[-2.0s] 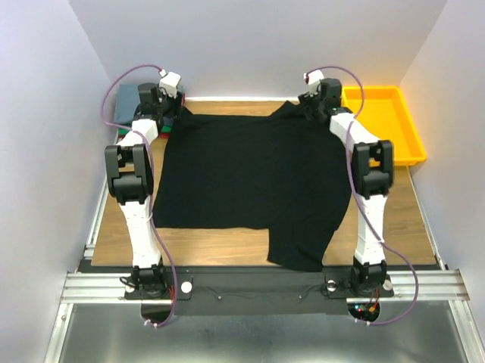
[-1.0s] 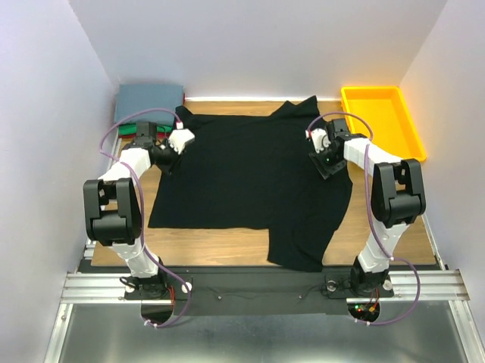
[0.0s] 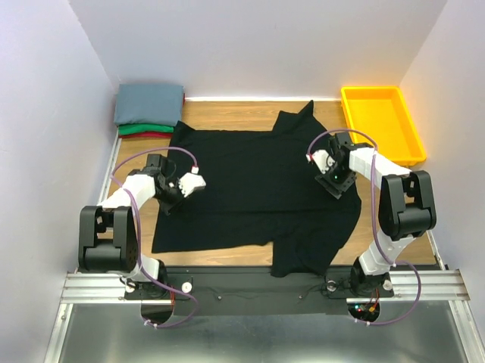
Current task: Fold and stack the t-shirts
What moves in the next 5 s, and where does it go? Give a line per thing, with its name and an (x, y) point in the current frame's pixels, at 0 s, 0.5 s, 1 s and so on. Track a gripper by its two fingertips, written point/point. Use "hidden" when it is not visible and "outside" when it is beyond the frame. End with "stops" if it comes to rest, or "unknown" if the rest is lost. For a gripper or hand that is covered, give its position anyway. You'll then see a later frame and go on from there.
black t-shirt: (260, 193) (260, 193) (262, 202) (262, 203) (262, 203) (262, 203) (262, 203) (262, 203) (262, 203) (263, 197) (264, 190)
left gripper: (176, 206)/(167, 214) (184, 183)/(175, 191) (183, 198)/(174, 206) (182, 166)/(173, 173) (182, 138)/(173, 144) (181, 141)/(173, 147) (180, 143)/(173, 149) (179, 145)/(174, 149) (177, 144)/(174, 148) (174, 138)/(171, 141) (172, 134)/(169, 137)
right gripper: (326, 189)/(338, 199) (320, 178)/(332, 188) (327, 194)/(339, 204) (321, 152)/(329, 161) (315, 115)/(320, 124) (311, 116)/(316, 123) (308, 117)/(314, 122) (308, 117)/(313, 122) (308, 111)/(312, 115) (311, 96)/(314, 100) (315, 84)/(318, 89)

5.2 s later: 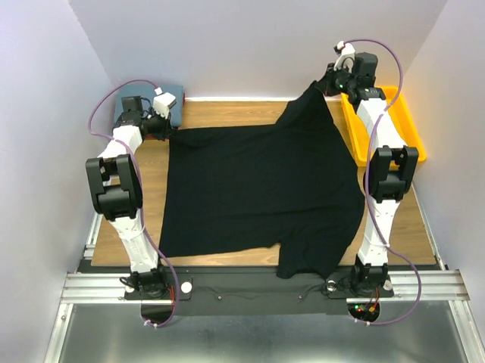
black t-shirt: (264, 189) (264, 193) (264, 199) (263, 206) stops
left gripper: (171, 135)/(168, 138) (167, 148)/(164, 151) (167, 159)/(164, 162) (165, 169)/(162, 173) (166, 176)/(160, 181) (166, 178)/(157, 185) (166, 176)/(157, 182) (180, 169)/(170, 175) stops
right gripper: (318, 83)/(321, 88) (322, 96)/(326, 101) (326, 116)/(330, 120) (330, 152)/(334, 156) (333, 176)/(337, 181) (331, 193)/(339, 200) (325, 168)/(334, 179) (318, 159)/(327, 172) (312, 159)/(321, 172) (309, 170)/(319, 182) (307, 180)/(317, 191)

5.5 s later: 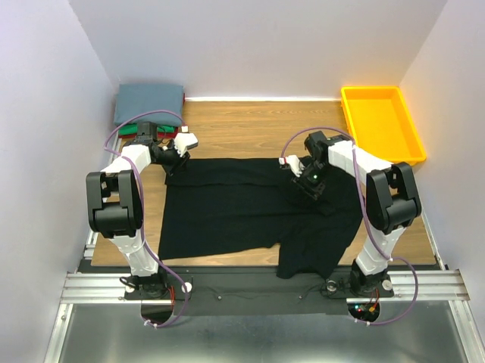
black t-shirt: (263, 209) (263, 209) (261, 200) (258, 181) stops
left gripper: (180, 169)/(170, 175) (180, 167)/(171, 175) (174, 158)/(167, 164) (167, 140)/(160, 146) (168, 146)/(160, 153) (192, 170)/(183, 177) (259, 166)/(249, 173) (265, 169)/(257, 175) (272, 171)/(265, 176) (270, 170)/(266, 173) (267, 165)/(263, 168)
right gripper: (304, 191)/(316, 200) (313, 163)/(324, 173) (307, 152)/(316, 163) (300, 134)/(308, 146) (305, 142)/(314, 155) (309, 159)/(319, 171) (314, 159)/(324, 170) (316, 159)/(325, 170) (318, 159)/(326, 171) (317, 160)/(325, 171) (323, 160)/(329, 165)

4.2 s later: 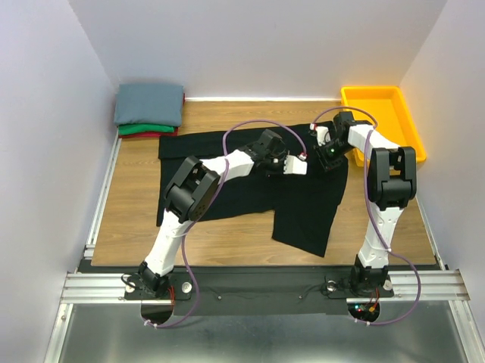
left gripper: (274, 172)/(268, 177) (269, 169)/(265, 172) (267, 164)/(263, 167) (264, 164)/(261, 167) (259, 166)/(255, 169) (254, 167)/(247, 172) (218, 161)/(209, 167) (186, 160)/(178, 166) (173, 164)/(164, 170) (167, 176)/(158, 183) (167, 202)/(157, 209)
right gripper: (318, 160)/(327, 171) (318, 160)/(325, 170) (325, 160)/(330, 164) (325, 163)/(329, 166) (322, 168)/(327, 172) (319, 171)/(327, 177) (311, 165)/(321, 173) (308, 166)/(318, 175) (314, 175)/(324, 184) (324, 190)/(335, 198) (328, 213)/(341, 221)

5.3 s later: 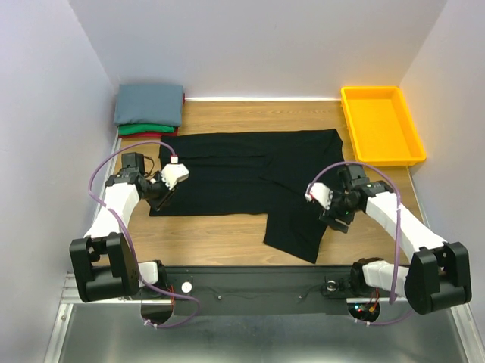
black t-shirt: (256, 182) (256, 182) (256, 183) (255, 185) (255, 184) (254, 184) (253, 172) stops
left gripper: (167, 204)/(157, 211) (166, 203)/(155, 211) (156, 211)/(149, 216) (147, 218)/(143, 222) (142, 216)/(138, 219) (137, 213)/(133, 217) (137, 185)/(134, 189) (146, 167)/(142, 170) (154, 165)/(150, 168) (159, 162)/(151, 166) (163, 169)/(154, 174)
right gripper: (332, 226)/(346, 233) (321, 237)/(338, 241) (322, 230)/(336, 233) (324, 231)/(331, 234) (326, 225)/(332, 228) (327, 218)/(333, 221) (338, 189)/(343, 192) (335, 168)/(339, 171) (329, 162)/(334, 167) (320, 158)/(328, 166) (318, 160)/(326, 169)

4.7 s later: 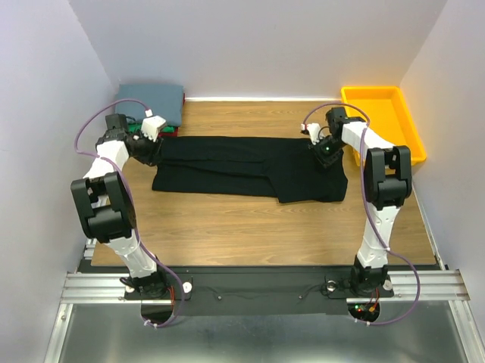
black t-shirt: (253, 169) (253, 170) (253, 178) (253, 190) stops
left gripper: (160, 162)/(151, 166) (165, 174)/(156, 179) (167, 186)/(158, 193) (194, 199)/(184, 206) (247, 214)/(237, 219) (267, 231)/(257, 233) (266, 234)/(258, 235) (265, 231)/(260, 232) (266, 211)/(262, 214) (267, 182)/(263, 185) (263, 183)/(259, 186)
right gripper: (317, 158)/(326, 168) (319, 161)/(327, 170) (321, 170)/(329, 179) (326, 183)/(335, 193) (330, 196)/(340, 206) (331, 209)/(341, 217) (332, 209)/(339, 213) (334, 203)/(339, 206) (335, 188)/(339, 191) (333, 169)/(337, 172) (329, 162)/(333, 165)

